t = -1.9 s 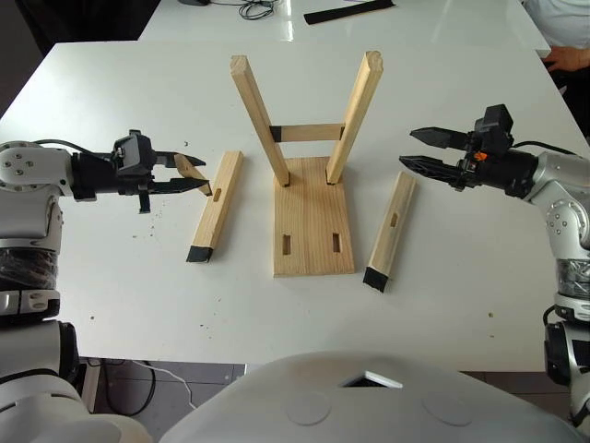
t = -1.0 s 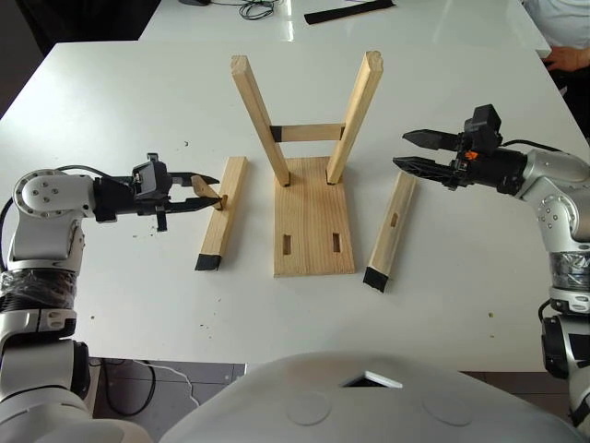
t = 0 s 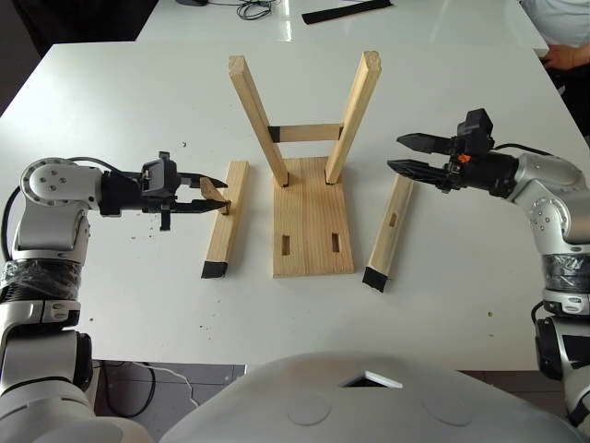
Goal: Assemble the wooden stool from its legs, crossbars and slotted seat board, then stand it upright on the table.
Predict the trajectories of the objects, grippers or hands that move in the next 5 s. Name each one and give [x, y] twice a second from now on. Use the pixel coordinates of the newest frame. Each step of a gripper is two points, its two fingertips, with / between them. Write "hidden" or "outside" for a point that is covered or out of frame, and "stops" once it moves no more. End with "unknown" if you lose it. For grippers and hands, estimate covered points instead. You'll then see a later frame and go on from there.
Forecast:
short wooden crossbar: [214, 195] [219, 210] [224, 225] [225, 223] [226, 220] [225, 211] [222, 202] [220, 199] [219, 193] stops
wooden stool leg: [226, 219] [230, 236] [235, 254] [235, 250] [236, 247] [235, 240] [234, 232] [235, 228] [236, 222] [236, 217] [236, 217]
left gripper: [229, 186]/[230, 203] [234, 201]/[234, 218] [240, 216]/[239, 234] [241, 213]/[240, 231] [242, 211]/[242, 228] [241, 201]/[241, 218] [237, 193]/[240, 212] [232, 181]/[240, 205] [216, 131]/[233, 157] [192, 77]/[222, 90] [183, 90]/[209, 84]
right gripper: [396, 139]/[386, 162] [395, 148]/[384, 171] [393, 157]/[383, 179] [391, 159]/[381, 180] [389, 162]/[379, 181] [386, 158]/[375, 178] [384, 159]/[373, 177] [382, 170]/[369, 184] [379, 174]/[365, 186] [374, 168]/[360, 180] [373, 164]/[359, 176]

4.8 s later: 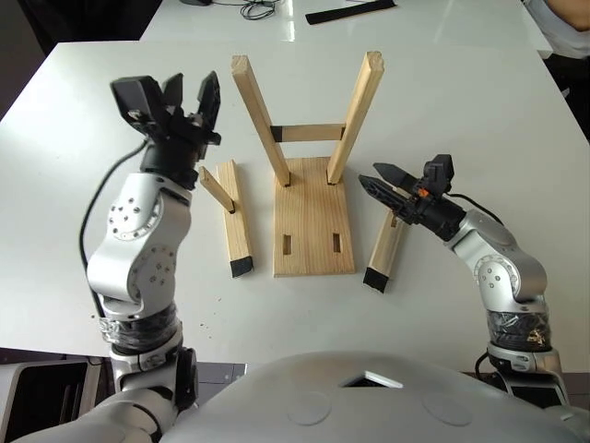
left gripper: [182, 73]/[214, 71] [186, 115]/[203, 103] [171, 114]/[187, 96] [168, 130]/[190, 119] [209, 217]/[229, 215] [222, 227]/[255, 224] [222, 231]/[254, 228] [212, 231]/[235, 231] outside outside outside
right gripper: [372, 164]/[359, 176] [375, 164]/[360, 176] [377, 166]/[362, 178] [386, 178]/[370, 188] [397, 193]/[380, 200] [394, 196]/[378, 205] [384, 180]/[369, 190] [377, 175]/[361, 184] outside outside outside

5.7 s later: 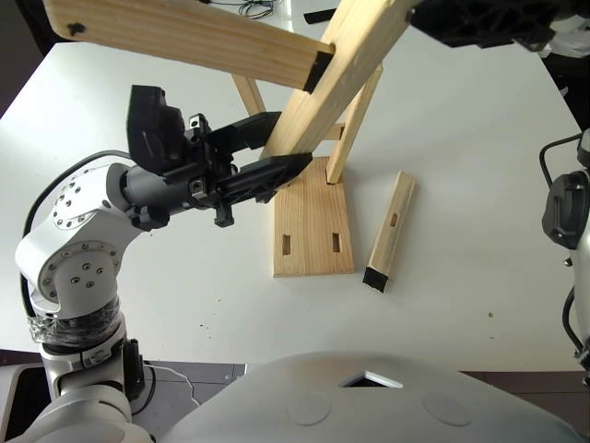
short wooden crossbar: [189, 37] [203, 44] [208, 50] [223, 29] [277, 33] [317, 153] [328, 195] [328, 201] [326, 205] [324, 208] [319, 198]
wooden stool leg: [341, 70] [338, 79] [339, 85] [343, 72] [358, 78] [399, 146] [400, 184] [397, 190] [395, 195] [393, 197] [385, 187]
left gripper: [284, 113]/[313, 157] [288, 115]/[314, 156] [291, 121]/[318, 162] [282, 119]/[307, 153] [232, 130]/[252, 145] [169, 170]/[185, 158] [150, 194]/[163, 175] [148, 198]/[162, 179] [152, 201]/[167, 182] [157, 205]/[173, 186] [162, 209]/[178, 190]
right gripper: [396, 0]/[407, 17] [419, 0]/[429, 0] [392, 0]/[398, 0] [400, 0]/[413, 0] [395, 22]/[406, 28] [390, 116]/[395, 146] [388, 159]/[395, 189] [386, 165]/[392, 195] [384, 169]/[391, 199] [382, 173]/[389, 202] [379, 168]/[383, 197]

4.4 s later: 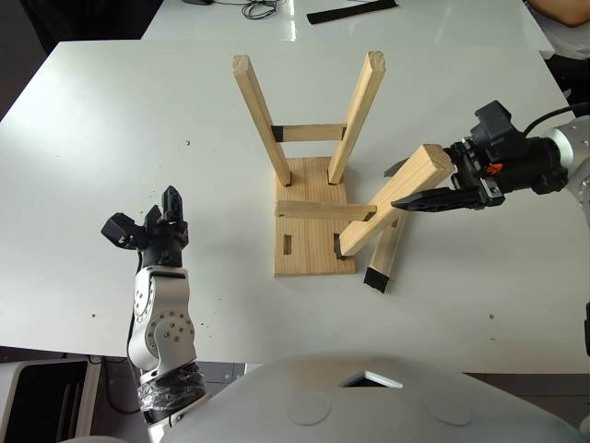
slotted wooden seat board: [313, 216] [311, 208] [308, 204] [306, 200] stops
wooden stool leg: [261, 120] [260, 112] [253, 110] [247, 108] [242, 106] stops
wooden stool leg: [355, 116] [353, 108] [345, 103] [336, 98] [329, 94] stops
short wooden crossbar: [308, 133] [306, 125] [299, 121] [292, 117] [287, 113] stops
short wooden crossbar: [325, 210] [320, 198] [315, 196] [311, 194] stops
wooden stool leg: [395, 199] [386, 188] [380, 184] [373, 180] [368, 176] stops
wooden stool leg: [390, 231] [390, 231] [390, 231] [390, 231] [390, 231] [393, 230] [399, 228] [406, 227] [408, 228] [408, 218] hidden
left gripper: [156, 204]/[171, 186] [163, 208]/[179, 189] [157, 213]/[173, 194] [150, 218]/[167, 198] [146, 222]/[164, 202] [154, 223]/[172, 204] [160, 224]/[177, 207] [157, 226]/[175, 209] [154, 230]/[172, 212] [129, 214]/[146, 193] outside
right gripper: [383, 174]/[391, 204] [376, 165]/[381, 194] [390, 177]/[392, 207] [403, 189]/[404, 221] [410, 205]/[410, 238] [391, 237]/[395, 272] [385, 252]/[390, 287] [412, 223]/[403, 249] [425, 227]/[408, 248] [431, 226]/[412, 242] outside

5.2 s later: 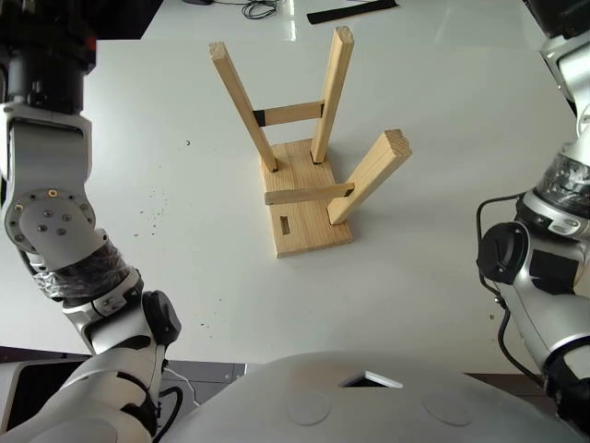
wooden stool leg: [242, 106] [242, 106] [242, 106] [242, 106] [242, 106] [242, 106] [242, 106] [242, 106] [242, 106] [251, 99] [260, 92]
wooden stool leg: [329, 94] [329, 94] [329, 94] [329, 94] [329, 94] [329, 94] [329, 94] [329, 94] [329, 94] [338, 92] [348, 90]
short wooden crossbar: [287, 113] [287, 113] [287, 113] [287, 113] [287, 113] [287, 113] [287, 113] [287, 113] [287, 113] [295, 109] [304, 105]
wooden stool leg: hidden [392, 0] [354, 44] [332, 55] [294, 75] [249, 138] [214, 188] [214, 193] [214, 198] [221, 188] [228, 177]
left gripper: outside outside [242, 0]/[272, 0] [269, 0]/[306, 0] [255, 15]/[289, 18] [237, 92]/[259, 108] [224, 155]/[235, 182] [226, 164]/[235, 193] [229, 173]/[235, 203] [239, 165]/[242, 195] [249, 157]/[250, 187]
right gripper: outside [401, 0]/[397, 13] [395, 66]/[398, 112] [391, 64]/[399, 111] [390, 27]/[404, 69] [465, 12]/[461, 31] [524, 0]/[505, 0] [518, 0]/[497, 0] [512, 0]/[489, 0] [468, 28]/[443, 40] [424, 55]/[397, 80]

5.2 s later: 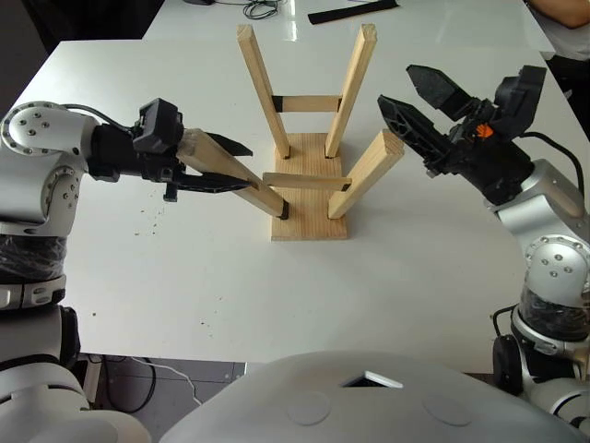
slotted wooden seat board: [309, 186] [315, 192] [318, 193] [322, 191] [329, 187] [336, 183] [337, 181] [337, 179] [340, 178] [336, 180] [330, 183]
wooden stool leg: [264, 90] [281, 91] [285, 91] [284, 92] [284, 92] [285, 93] [286, 91] [288, 89] [292, 87] [291, 87] [286, 88]
wooden stool leg: [351, 90] [369, 97] [374, 99] [373, 95] [371, 89] [370, 82] [371, 80] [372, 79] [375, 78] [374, 81] [371, 85]
short wooden crossbar: [307, 103] [323, 109] [328, 110] [327, 108] [327, 105] [327, 101] [328, 99] [329, 96] [333, 95] [331, 97] [327, 100]
short wooden crossbar: [307, 182] [312, 188] [316, 188] [324, 185] [336, 182] [349, 178] [351, 175] [351, 173] [354, 172] [347, 175] [336, 180]
wooden stool leg: [366, 174] [372, 185] [376, 187] [384, 180] [397, 170] [410, 161] [412, 157] [411, 155] [412, 155] [404, 160] [393, 167]
wooden stool leg: [231, 173] [243, 173] [252, 170] [263, 167] [278, 168] [294, 168] [298, 165] [300, 162] [303, 161] [295, 164] [283, 169]
left gripper: [254, 154]/[253, 184] [269, 158]/[266, 187] [278, 155]/[274, 182] [288, 150]/[287, 177] [302, 151]/[305, 177] [317, 151]/[324, 178] [321, 150]/[328, 175] [322, 148]/[328, 172] [326, 147]/[332, 172] [319, 150]/[323, 176] [307, 154]/[310, 180]
right gripper: [407, 66]/[379, 96] [403, 59]/[370, 85] [398, 21]/[351, 31] [384, 36]/[337, 35] [371, 95]/[338, 93] [358, 154]/[339, 151] outside outside [525, 93]/[510, 90] [484, 103]/[469, 99] [429, 115]/[414, 112]

